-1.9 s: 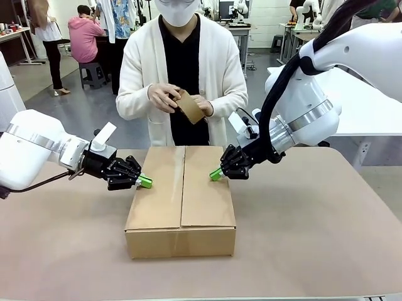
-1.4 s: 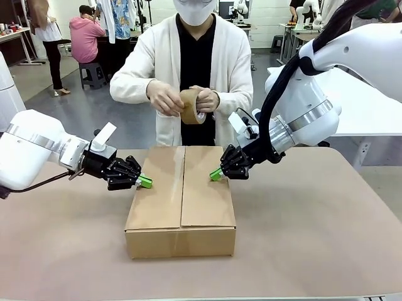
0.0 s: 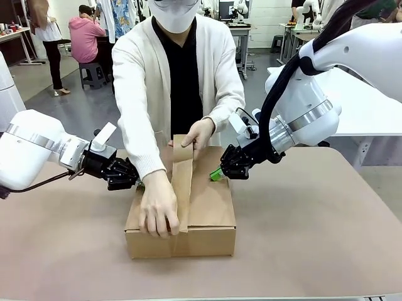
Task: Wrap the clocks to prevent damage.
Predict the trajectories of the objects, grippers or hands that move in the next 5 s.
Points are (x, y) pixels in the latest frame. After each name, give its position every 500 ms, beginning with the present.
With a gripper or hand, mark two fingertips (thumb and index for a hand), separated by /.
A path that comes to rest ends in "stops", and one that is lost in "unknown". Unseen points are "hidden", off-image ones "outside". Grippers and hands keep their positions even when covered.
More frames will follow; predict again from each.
roll of brown packing tape: (183, 150) (181, 151) (179, 153) (179, 145) (181, 136) (183, 129) (184, 134) (184, 139) (185, 144) (199, 136) (301, 148)
hand on the left: (178, 226)/(175, 234) (181, 231)/(178, 242) (193, 223)/(184, 241) (201, 216)/(187, 239) (201, 216)/(187, 239) (201, 216)/(188, 238) (200, 195)/(191, 215) (199, 173)/(194, 192) (199, 152)/(197, 169) (193, 149)/(199, 157) (182, 147)/(188, 152)
hand on the right: (183, 145)/(170, 144) (181, 147)/(168, 145) (176, 139)/(177, 147) (175, 129)/(185, 140) (178, 121)/(182, 129) (183, 116)/(174, 120) (183, 124)/(180, 128) (184, 133)/(185, 137) (184, 141)/(191, 145) (199, 131)/(207, 137) (293, 140)/(303, 144)

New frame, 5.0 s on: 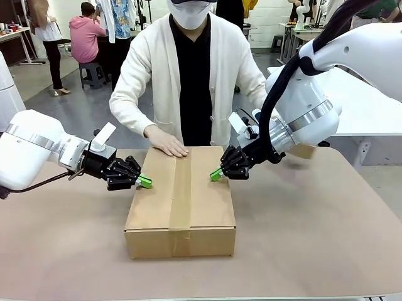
brown cardboard box: (181, 202) (181, 202) (181, 202) (181, 202) (181, 202) (181, 201) (181, 184) (194, 150) (239, 122) (277, 100) (307, 94)
roll of brown packing tape: (301, 148) (317, 159) stops
hand on the left: (182, 147)/(188, 152) (165, 144)/(160, 151) (150, 149)/(146, 156) (144, 149)/(141, 156) (149, 142)/(146, 150) (149, 145)/(144, 158) (149, 139)/(142, 157) (162, 114)/(156, 135) (198, 98)/(202, 116) (240, 89)/(253, 99) (283, 89)/(296, 98)
hand on the right: (293, 140)/(303, 144) (307, 149)/(315, 149) (248, 150)/(252, 154) (221, 147)/(225, 154) (226, 140)/(229, 150) (226, 143)/(230, 158) (220, 138)/(227, 156) (220, 113)/(229, 128) (241, 92)/(250, 104) (256, 78)/(266, 87) (274, 75)/(287, 82)
robot's left gripper: (151, 185)/(151, 185) (151, 185)/(151, 185) (149, 183)/(149, 183) (107, 148)/(107, 148) (66, 148)/(66, 148) (67, 149)/(67, 149) (67, 149)/(67, 149) (64, 151)/(67, 147) (55, 155)/(64, 144) (53, 156)/(63, 144) (48, 157)/(60, 143)
robot's right gripper: (210, 179)/(210, 179) (210, 179)/(210, 179) (212, 178)/(212, 178) (252, 144)/(252, 144) (293, 128)/(293, 128) (292, 128)/(292, 128) (293, 128)/(293, 128) (294, 125)/(295, 130) (301, 124)/(306, 139) (301, 127)/(307, 141) (303, 126)/(310, 142)

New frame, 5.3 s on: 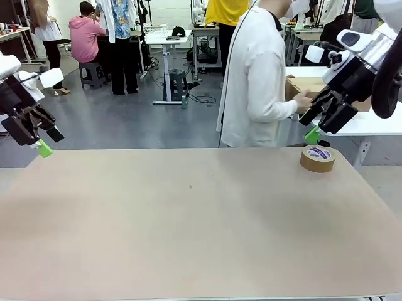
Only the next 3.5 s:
brown cardboard box: (328, 94) (351, 98) (353, 98) stops
hand on the left: (310, 91)/(320, 100) (338, 92)/(352, 100) (339, 94)/(352, 102) stops
hand on the right: (291, 76)/(304, 82) (315, 77)/(322, 83) (317, 79)/(323, 85) stops
robot's left gripper: (49, 156)/(61, 142) outside/(21, 99) outside outside stops
robot's right gripper: (303, 125)/(310, 141) (348, 72)/(359, 81) (382, 77)/(391, 85) (375, 85)/(380, 95) stops

